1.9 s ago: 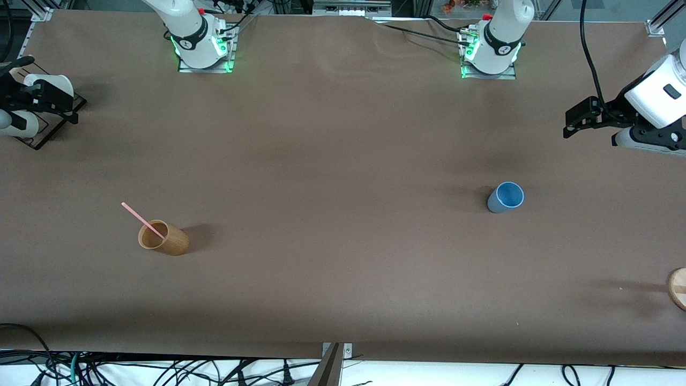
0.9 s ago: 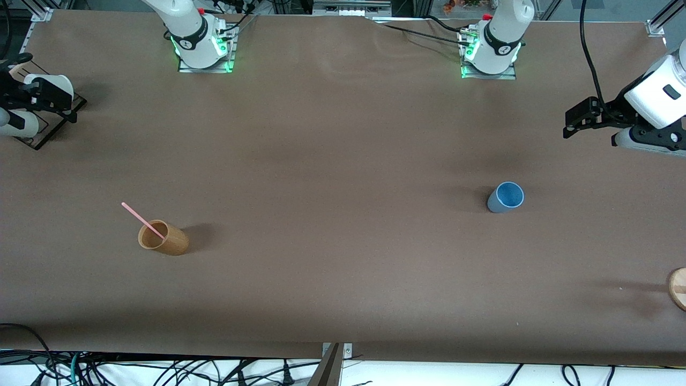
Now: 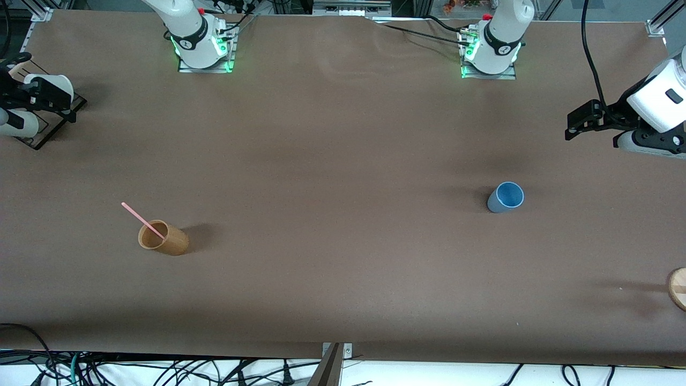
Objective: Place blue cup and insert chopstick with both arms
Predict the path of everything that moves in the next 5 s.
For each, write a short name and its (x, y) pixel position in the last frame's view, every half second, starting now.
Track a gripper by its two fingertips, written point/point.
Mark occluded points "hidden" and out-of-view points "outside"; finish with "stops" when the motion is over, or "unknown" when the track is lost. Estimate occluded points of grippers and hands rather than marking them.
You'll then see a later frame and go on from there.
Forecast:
blue cup: (506, 197) (506, 197) (506, 197) (506, 197) (506, 197) (506, 197) (506, 197) (506, 197) (496, 197) (473, 196) (391, 184)
robot's left gripper: (568, 136)/(612, 143) (554, 148)/(596, 155) (549, 172)/(586, 176) (534, 192)/(566, 196) (527, 200)/(558, 203) (516, 198)/(546, 200) (509, 195)/(538, 196) (510, 196)/(531, 196) (519, 196)/(520, 195) (489, 196)/(490, 196) (400, 181)/(402, 181)
robot's right gripper: (24, 124)/(72, 119) (24, 125)/(73, 119) (26, 126)/(74, 120) (26, 126)/(74, 120) (54, 163)/(97, 158) (97, 202)/(133, 195) (105, 214)/(136, 204) (112, 217)/(139, 209) (123, 219)/(143, 213) (134, 219)/(143, 216) (139, 218)/(141, 217)

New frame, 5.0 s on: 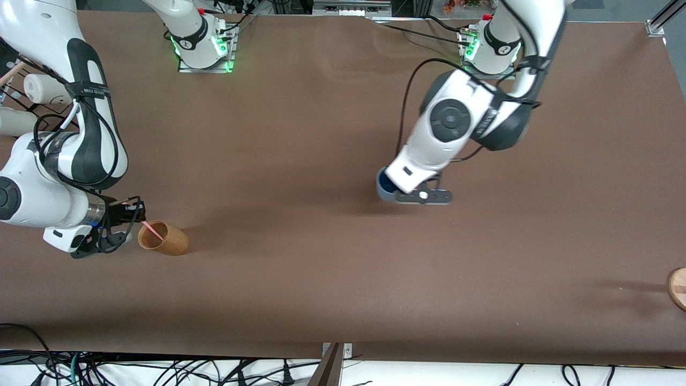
blue cup: (391, 184) hidden hidden hidden (326, 183) stops
pink chopstick: (148, 225) (145, 228) (138, 215) (145, 200) (192, 199) (237, 193) (285, 182) (319, 167) (323, 166) stops
robot's left gripper: (405, 182)/(407, 182) (348, 174)/(350, 174) (337, 180)/(339, 180) (327, 181)/(340, 181) (341, 179)/(376, 181) (451, 193)/(489, 196) (553, 167)/(596, 168) (570, 138)/(614, 137) (583, 117)/(628, 116) (577, 114)/(622, 113) (576, 114)/(621, 113)
robot's right gripper: (139, 218)/(142, 217) (133, 219)/(136, 218) (115, 198)/(118, 197) (121, 183)/(125, 181) (177, 178)/(181, 177) (226, 169)/(230, 169) (278, 164)/(281, 165) (317, 143)/(320, 144) (321, 137)/(324, 137) (317, 143)/(322, 145) (303, 151)/(330, 160)

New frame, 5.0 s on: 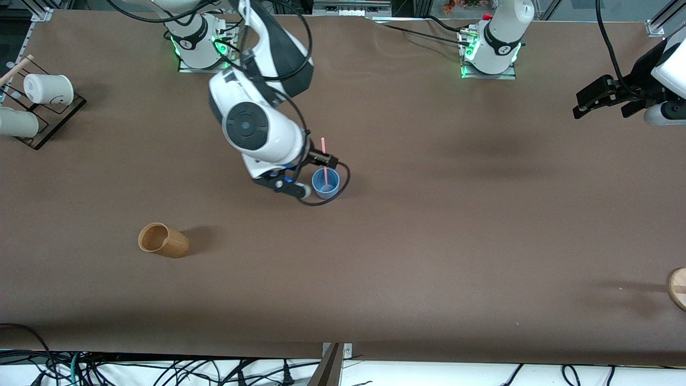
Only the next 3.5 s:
robot's right gripper: (298, 154)/(327, 164) (192, 195)/(229, 203) (81, 159)/(124, 163) (53, 119)/(99, 119) (58, 119)/(104, 119) stops

